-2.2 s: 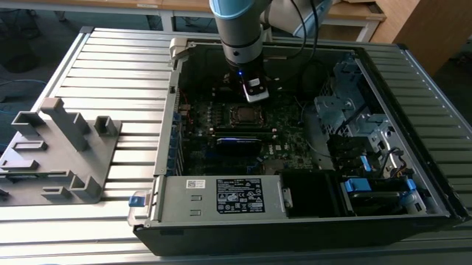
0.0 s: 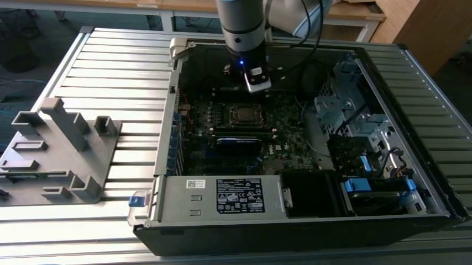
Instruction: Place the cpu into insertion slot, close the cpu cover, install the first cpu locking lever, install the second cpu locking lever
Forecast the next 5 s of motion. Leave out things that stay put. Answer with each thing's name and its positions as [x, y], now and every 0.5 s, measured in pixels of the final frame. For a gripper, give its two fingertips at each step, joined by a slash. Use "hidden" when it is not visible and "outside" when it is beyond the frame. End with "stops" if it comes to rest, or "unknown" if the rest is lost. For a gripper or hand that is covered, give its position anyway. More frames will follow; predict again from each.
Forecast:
gripper: [255, 95]/[254, 95] [254, 100]/[254, 100] [253, 105]/[253, 105] [253, 105]/[253, 105] [249, 106]/[249, 106] stops

